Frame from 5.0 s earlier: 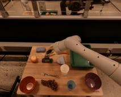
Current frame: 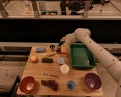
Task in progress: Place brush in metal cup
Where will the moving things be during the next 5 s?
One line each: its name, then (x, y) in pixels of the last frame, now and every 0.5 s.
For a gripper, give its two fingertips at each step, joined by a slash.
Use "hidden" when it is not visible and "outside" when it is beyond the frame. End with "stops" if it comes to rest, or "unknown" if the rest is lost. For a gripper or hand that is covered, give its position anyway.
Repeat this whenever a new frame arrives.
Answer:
black-handled brush: (60, 47) (59, 45) (57, 42) (57, 40) (55, 39) (54, 40) (54, 40) (54, 40) stops
robot's right gripper: (61, 43)/(61, 42) (60, 41)/(60, 41) (59, 39)/(58, 38) (58, 36)/(58, 35) (57, 36)/(57, 35) (55, 36)/(55, 35) (55, 36)/(55, 36) (55, 37)/(55, 36) (55, 37)/(55, 36) (55, 37)/(55, 37) (55, 38)/(55, 37)

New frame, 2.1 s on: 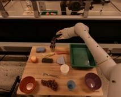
black-handled brush: (55, 39) (54, 40) (54, 40) (54, 40) (54, 41) stops
robot's right gripper: (57, 36)/(56, 35) (55, 36)/(55, 35) (55, 37)/(55, 36) (55, 37)/(55, 36) (55, 37)/(55, 36) (55, 37)/(55, 37) (55, 38)/(54, 37) (54, 38)/(54, 37) (54, 38)/(54, 37) (54, 38)/(54, 38) (55, 38)/(55, 38)

